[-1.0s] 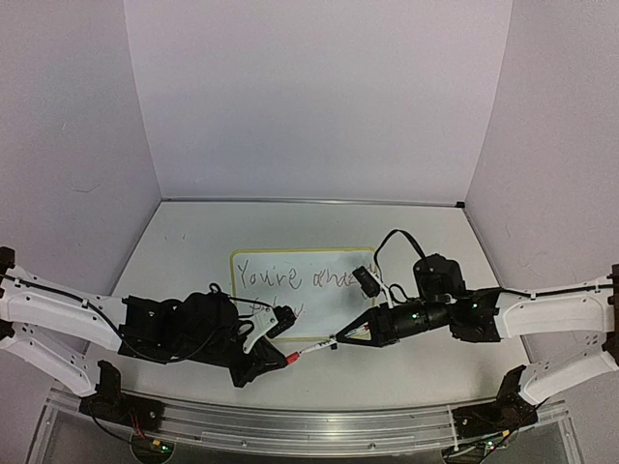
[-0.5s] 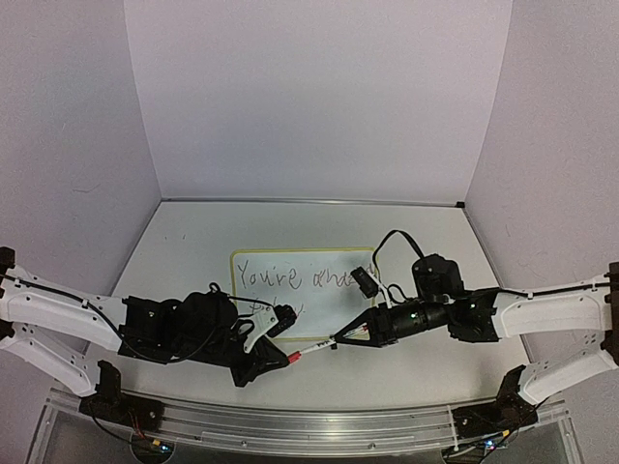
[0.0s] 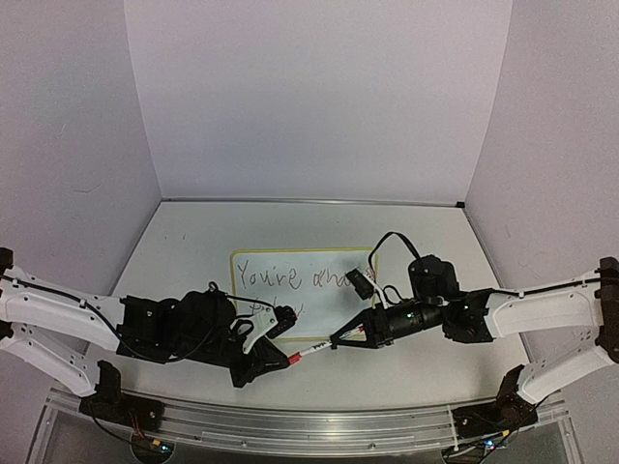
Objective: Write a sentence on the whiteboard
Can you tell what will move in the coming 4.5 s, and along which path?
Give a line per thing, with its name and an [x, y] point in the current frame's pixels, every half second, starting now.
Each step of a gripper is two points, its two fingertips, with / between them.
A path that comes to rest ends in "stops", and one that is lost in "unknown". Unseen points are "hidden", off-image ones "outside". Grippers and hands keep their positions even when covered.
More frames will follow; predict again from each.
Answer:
white marker with red cap: [321, 346] [320, 350] [320, 355] [320, 358] [323, 356] [333, 362] [336, 373] stops
left gripper: [288, 366]/[288, 360] [290, 368]/[290, 361] [292, 371]/[292, 364] [294, 375]/[294, 368] [302, 354]/[294, 336] [280, 320]/[266, 301] [251, 294]/[236, 285] [188, 251]/[181, 243] [160, 239]/[153, 215] [159, 263]/[151, 238]
right gripper: [332, 343]/[330, 337] [328, 348]/[327, 342] [326, 353]/[325, 347] [325, 357]/[324, 351] [328, 355]/[327, 350] [345, 352]/[347, 347] [360, 348]/[368, 341] [416, 294]/[423, 287] [458, 269]/[461, 251] [463, 290]/[470, 266]

